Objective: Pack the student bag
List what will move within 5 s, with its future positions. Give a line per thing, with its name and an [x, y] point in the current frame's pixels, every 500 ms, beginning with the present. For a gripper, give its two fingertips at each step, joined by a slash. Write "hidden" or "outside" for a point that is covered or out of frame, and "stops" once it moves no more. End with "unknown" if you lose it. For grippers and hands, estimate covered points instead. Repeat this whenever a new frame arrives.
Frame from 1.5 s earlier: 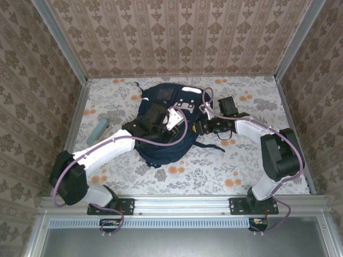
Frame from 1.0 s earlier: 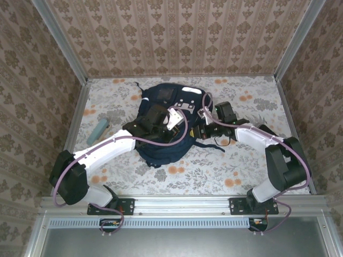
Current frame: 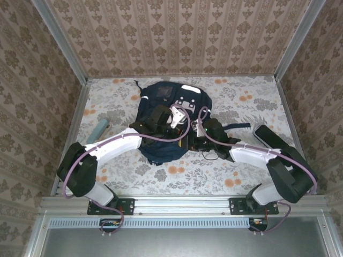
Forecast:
robot's left gripper: [180, 129]/[180, 129] [180, 127]/[180, 127] [179, 127]/[179, 127] [173, 123]/[179, 126] [171, 137]/[178, 138] [169, 139]/[175, 139] [167, 142]/[172, 141] [169, 140]/[172, 139] [170, 138]/[171, 138] [173, 139]/[173, 139] [170, 137]/[170, 137]
robot's right gripper: [179, 144]/[181, 144] [195, 130]/[202, 135] [190, 121]/[194, 127] [185, 121]/[187, 126] [181, 119]/[184, 125] [180, 120]/[183, 125] [176, 121]/[179, 126] [175, 121]/[177, 125] [175, 121]/[177, 124] [184, 123]/[184, 123] [196, 115]/[199, 120]

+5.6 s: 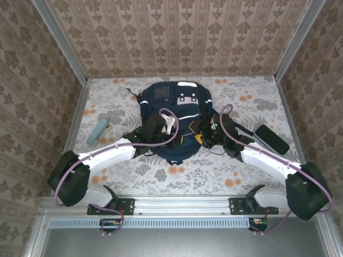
robot's left gripper: [181, 139]/[181, 139] [182, 140]/[182, 140] [161, 131]/[161, 131] [168, 139]/[172, 140] [174, 143]/[181, 144] [179, 141]/[184, 142] [177, 138]/[183, 138] [178, 137]/[179, 137] [174, 137]/[174, 137] [154, 133]/[154, 133] [151, 128]/[151, 128]
robot's right gripper: [190, 127]/[196, 136] [192, 131]/[193, 133] [202, 129]/[203, 130] [200, 128]/[200, 128] [197, 123]/[197, 124] [197, 121]/[197, 122] [196, 122]/[196, 123] [195, 123]/[195, 123] [197, 124]/[197, 125] [200, 126]/[200, 127] [200, 128]/[200, 129]

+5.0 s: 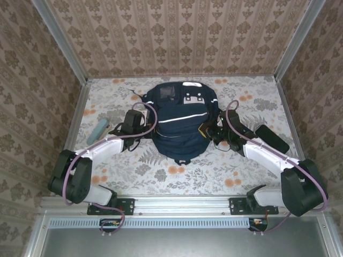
navy blue backpack: [181, 120] [167, 117] stops
black phone with white edge: [272, 139] [272, 139] hidden hidden [270, 141] [239, 132] [225, 133] [225, 138] [224, 145] stops
robot's left gripper: [151, 128]/[151, 128] [135, 127]/[139, 126] [118, 127]/[136, 123] [120, 125]/[139, 121] [122, 124]/[140, 121] [125, 124]/[143, 120] [130, 125]/[148, 122] [132, 124]/[150, 122] [134, 125]/[151, 122] [141, 121]/[159, 121] [144, 121]/[162, 123]
robot's right gripper: [200, 128]/[200, 129] [188, 123]/[193, 127] [222, 115]/[236, 123] [263, 124]/[277, 137] [259, 127]/[273, 140] [222, 119]/[234, 131] [216, 118]/[233, 126] [219, 131]/[235, 134] [218, 143]/[234, 147] [213, 148]/[232, 153] [213, 148]/[227, 155]

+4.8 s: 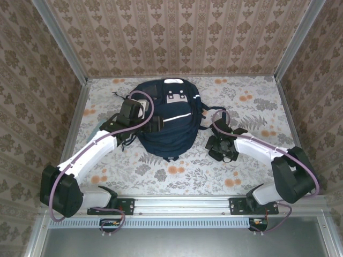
navy blue backpack: [166, 117] [166, 117] [166, 117] [167, 118] [169, 120] [172, 122] stops
black phone with white edge: [225, 147] [226, 146] [227, 144] [226, 141] [217, 135] [205, 129] [199, 123] [195, 122] [191, 123] [194, 117] hidden
robot's left gripper: [142, 122]/[160, 122] [156, 119]/[171, 126] [170, 123]/[176, 132] [171, 125]/[173, 127] [171, 109]/[171, 109] [179, 109]/[180, 109] [182, 106]/[183, 107] [184, 108]/[184, 109] stops
robot's right gripper: [211, 147]/[229, 154] [217, 150]/[227, 155] [220, 147]/[230, 152] [220, 146]/[231, 151] [215, 145]/[226, 148] [196, 138]/[206, 140] [190, 125]/[203, 129] [199, 127]/[210, 132] [187, 140]/[193, 142] [195, 131]/[199, 133] [198, 118]/[200, 119]

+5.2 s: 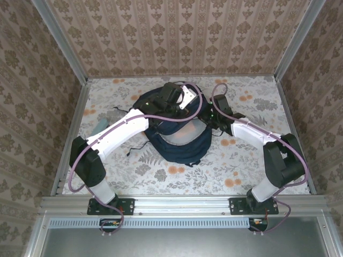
navy blue backpack: [175, 122] [179, 120] [184, 118] [184, 115] [184, 115] [185, 114] [186, 114] [186, 114] [186, 114] [180, 115] [173, 116]
robot's left gripper: [186, 110]/[187, 110] [199, 104]/[199, 104] [177, 102]/[189, 104] [151, 127]/[159, 123] [158, 125]/[162, 121] [163, 120]/[163, 120] [163, 115]/[164, 115] [164, 116]/[164, 116] [163, 117]/[163, 117] [157, 118]/[157, 118] [137, 123]/[143, 116]
robot's right gripper: [200, 115]/[203, 117] [220, 123]/[227, 128] [210, 138]/[222, 142] [182, 141]/[200, 145] [178, 136]/[197, 140] [175, 136]/[190, 138] [171, 138]/[180, 141] [174, 137]/[179, 139] [178, 138]/[178, 138] [195, 139]/[195, 139] [174, 141]/[174, 141]

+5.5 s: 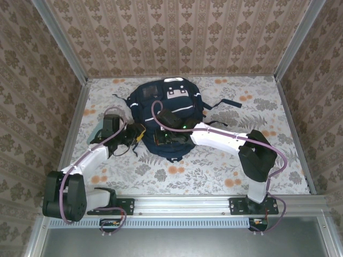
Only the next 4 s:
navy blue backpack: [167, 117] [167, 117] [167, 117] [167, 117] [168, 116] [174, 116] [181, 117] stops
robot's left gripper: [142, 134]/[145, 129] [145, 132]/[147, 128] [145, 132]/[146, 128] [149, 131]/[150, 130] [148, 131]/[148, 131] [147, 121]/[148, 120] [145, 129]/[149, 122] [152, 129]/[155, 125] [153, 128]/[153, 128]
robot's right gripper: [157, 138]/[157, 138] [157, 138]/[157, 138] [156, 139]/[157, 139] [156, 139]/[156, 139] [191, 131]/[192, 131] [182, 138]/[182, 138] [166, 141]/[166, 141] [164, 141]/[164, 141] [181, 140]/[181, 140]

